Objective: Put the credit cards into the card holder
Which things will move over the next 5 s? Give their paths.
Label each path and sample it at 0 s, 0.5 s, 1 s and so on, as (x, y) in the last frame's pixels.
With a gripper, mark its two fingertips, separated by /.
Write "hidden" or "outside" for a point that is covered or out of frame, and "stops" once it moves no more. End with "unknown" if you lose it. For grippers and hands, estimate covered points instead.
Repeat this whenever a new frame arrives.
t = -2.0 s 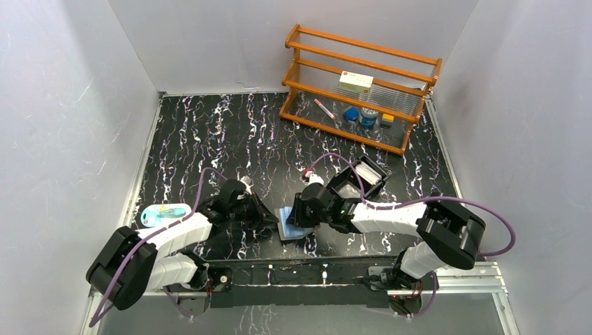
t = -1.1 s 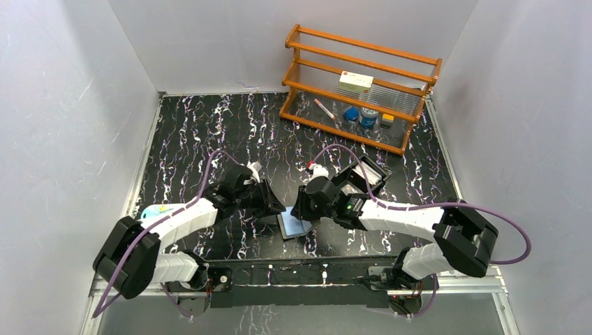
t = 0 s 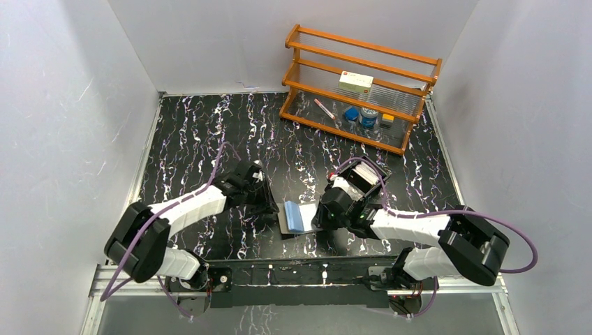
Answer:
grey card holder with blue sleeves: (301, 218) (304, 216) (303, 217) (297, 218) (294, 216) (291, 213) (288, 211) (288, 217) stops
robot's left gripper: (272, 212)/(278, 210) (277, 206)/(285, 203) (279, 212)/(290, 209) (279, 214)/(290, 211) (275, 214)/(285, 213) (275, 216)/(280, 215) (275, 213)/(277, 213) (276, 223)/(277, 222) stops
robot's right gripper: (313, 221)/(317, 221) (306, 217)/(310, 217) (299, 214)/(303, 214) (290, 209)/(295, 209) (287, 207)/(292, 207) (281, 206)/(286, 206) (294, 211)/(300, 210) (301, 216)/(307, 215) (300, 193)/(308, 191) (339, 167)/(351, 161) (355, 179)/(366, 171)

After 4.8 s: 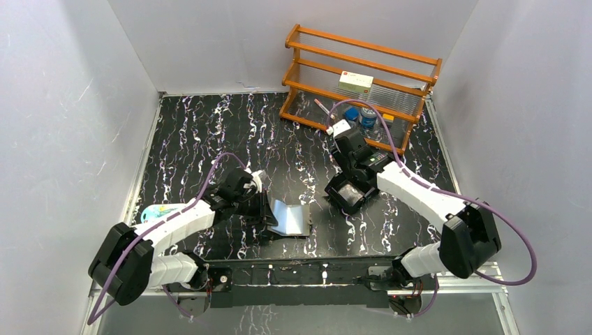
robot's right gripper: (350, 167)/(362, 160) (356, 181)/(366, 172) (359, 178)/(366, 171) (362, 173)/(367, 169) (363, 173)/(368, 168) (361, 179)/(370, 171) (365, 176)/(371, 171) (366, 176)/(372, 171) (369, 173)/(370, 171) (369, 172)/(370, 171) (365, 175)/(373, 167)

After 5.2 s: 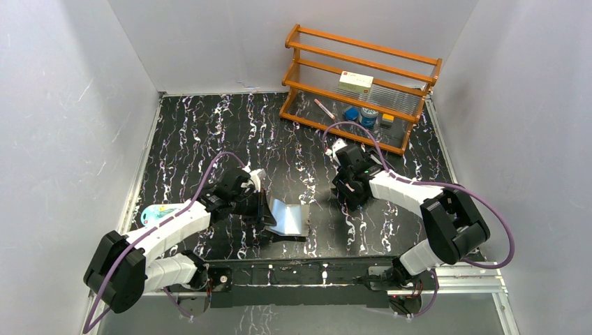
black card box: (362, 183) (362, 182) (363, 181) (363, 181) (364, 180) (368, 175) stops
black credit card: hidden hidden hidden hidden hidden hidden hidden hidden (324, 175) (304, 187) (297, 189)
robot's right gripper: (365, 176)/(375, 166) (367, 177)/(376, 167) (371, 172)/(374, 169) (371, 171)/(374, 169) (371, 170)/(373, 169) (368, 171)/(368, 171) (369, 164)/(369, 164) (356, 160)/(356, 160) (321, 176)/(321, 176) (308, 187)/(308, 187) (303, 188)/(303, 188)

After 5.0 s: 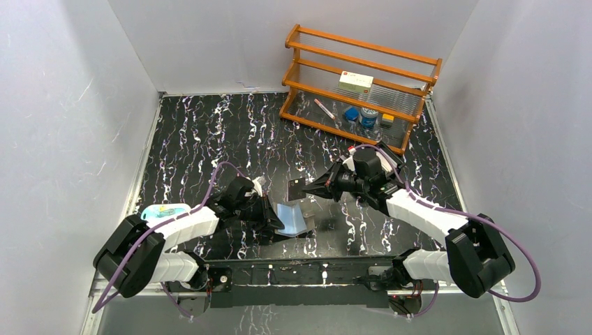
black credit card: (297, 189) (294, 188) (323, 153) hidden hidden hidden hidden hidden hidden hidden hidden
robot's right gripper: (304, 188)/(304, 188) (302, 187)/(302, 187) (324, 151)/(324, 151) (372, 161)/(372, 161) (377, 166)/(377, 166) (374, 166)/(383, 159) (375, 170)/(387, 158) (380, 165)/(387, 158) (374, 171)/(387, 158) (381, 168)/(388, 161) (383, 167)/(388, 162)

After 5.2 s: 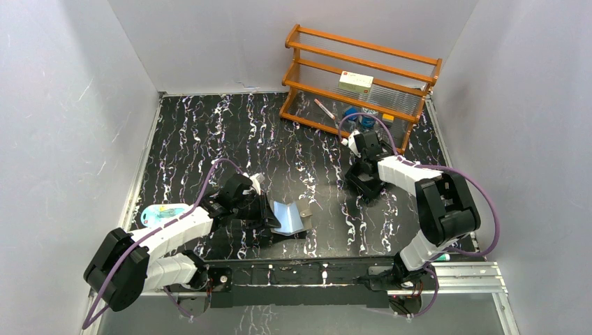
black card box: (375, 172) (377, 171) (379, 171) (380, 170) (380, 170) (380, 170) (383, 169) (388, 167) stops
robot's right gripper: (384, 167)/(388, 162) (386, 164)/(389, 161) (387, 162)/(387, 162) (384, 161)/(384, 161) (385, 163)/(385, 163) (381, 165)/(395, 154) (388, 162)/(395, 156) (391, 157)/(394, 155) (390, 160)/(390, 160) (391, 148)/(391, 148) (345, 158)/(345, 158)

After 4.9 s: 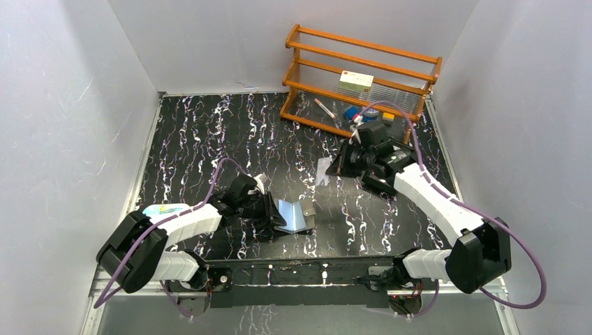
silver credit card: (323, 171) (301, 196) (305, 206) (305, 209) (288, 208) (299, 216) (302, 217) stops
robot's left gripper: (283, 224)/(286, 223) (281, 225)/(287, 223) (274, 227)/(281, 225) (276, 225)/(278, 225) (277, 224)/(279, 224) (271, 228)/(277, 226) (270, 227)/(272, 226) (275, 229)/(276, 229) stops
robot's right gripper: (327, 172)/(327, 172) (305, 197)/(305, 197) (309, 204)/(309, 204) (308, 205)/(308, 205) (292, 208)/(292, 208) (307, 218)/(307, 218) stops

